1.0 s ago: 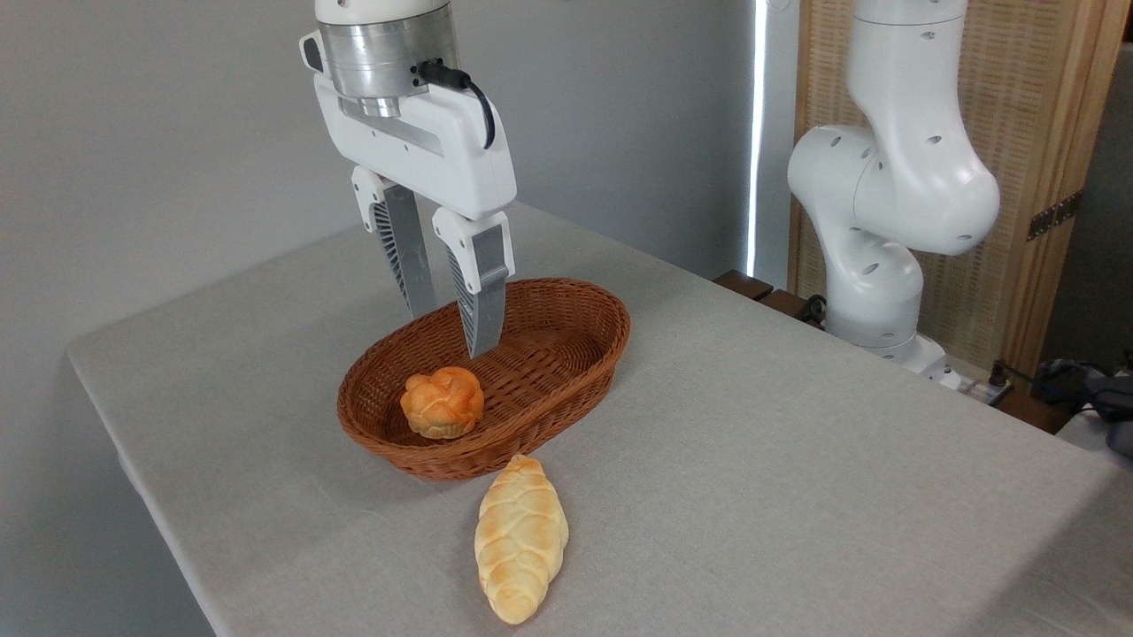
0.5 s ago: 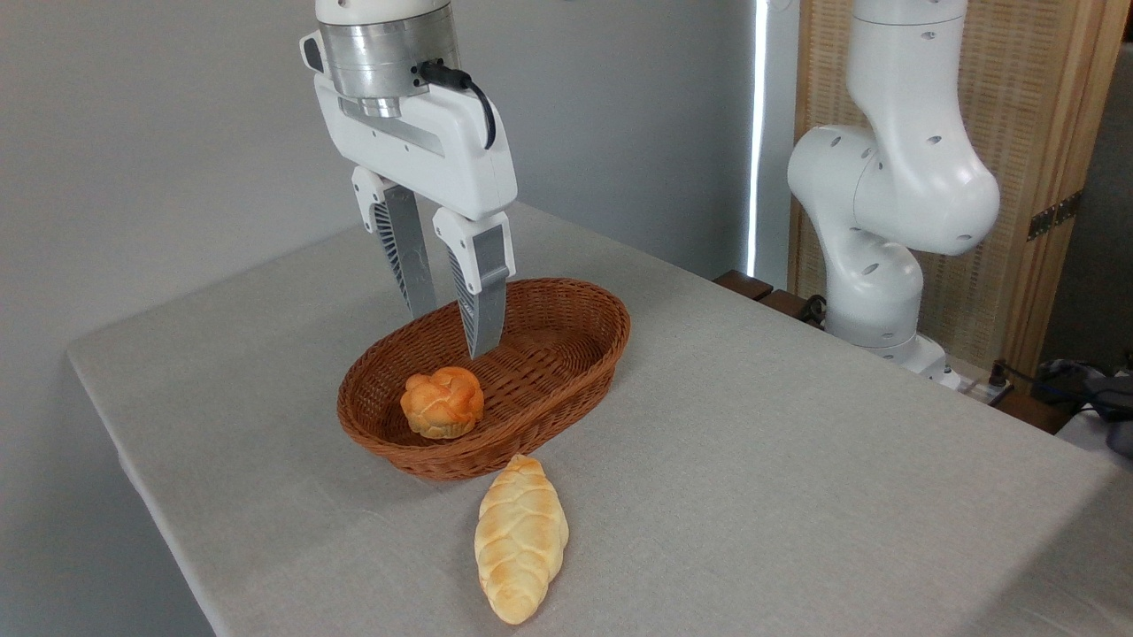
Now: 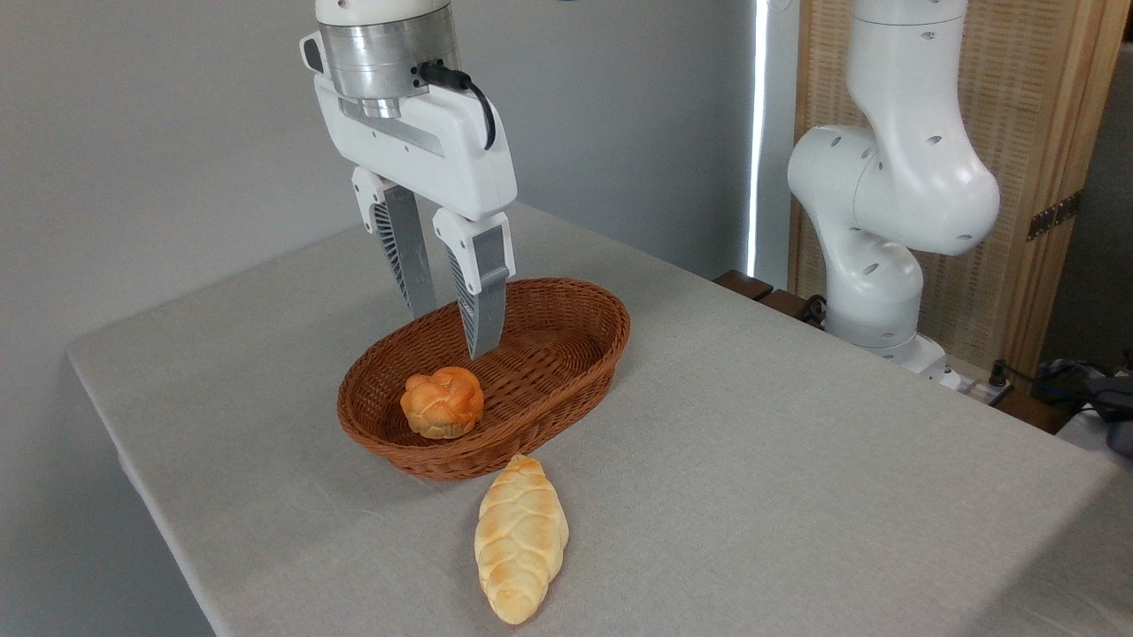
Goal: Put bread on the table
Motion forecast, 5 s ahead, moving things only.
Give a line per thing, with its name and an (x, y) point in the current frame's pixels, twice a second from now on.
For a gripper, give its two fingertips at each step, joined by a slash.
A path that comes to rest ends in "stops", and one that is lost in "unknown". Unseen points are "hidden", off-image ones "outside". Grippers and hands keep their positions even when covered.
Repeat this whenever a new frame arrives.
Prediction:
round orange bread bun: (443, 402) (443, 402) (443, 402) (443, 402) (443, 402) (443, 402) (443, 403) (443, 403) (445, 397) (464, 367) (507, 358)
white gripper with grey fingers: (482, 354)/(423, 317) (480, 357)/(428, 318) (455, 373)/(418, 333) (451, 390)/(419, 349) (460, 407)/(430, 364) (462, 421)/(434, 377) (462, 421)/(436, 379) (463, 421)/(438, 381) (460, 406)/(443, 379) (476, 372)/(459, 347) (517, 364)/(506, 336)

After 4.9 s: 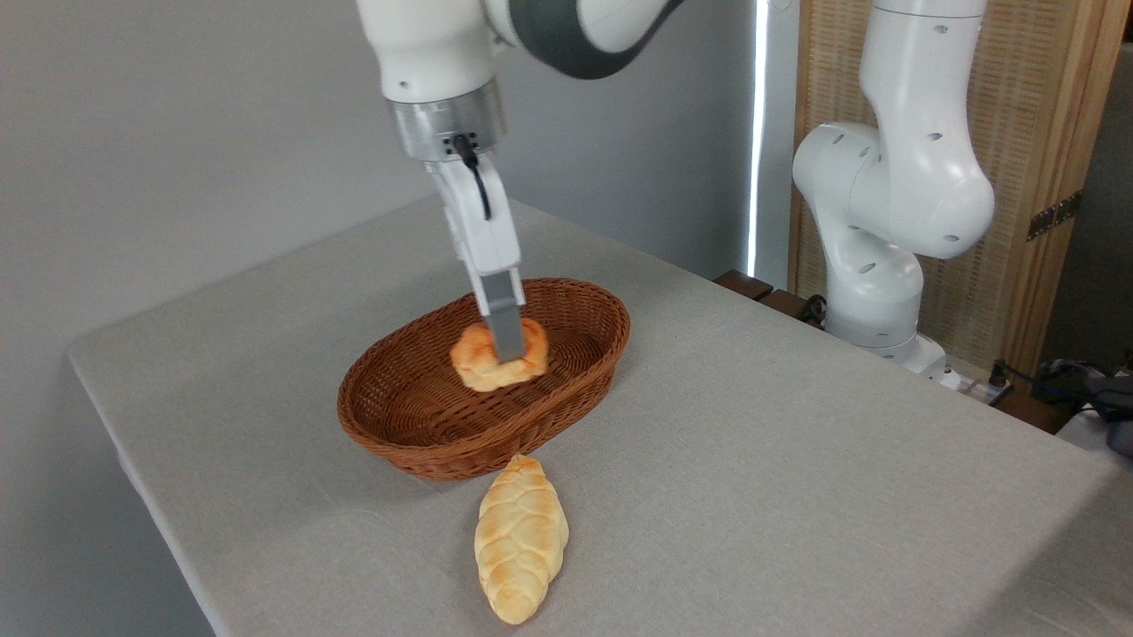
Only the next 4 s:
round orange bread bun: (499, 354) (538, 373) (577, 393) (616, 412) (616, 517) stops
white gripper with grey fingers: (510, 359)/(498, 333) (544, 383)/(542, 348) (577, 406)/(587, 363) (611, 430)/(632, 379) (605, 434)/(635, 372) (551, 364)/(513, 318) (480, 345)/(416, 303) stops

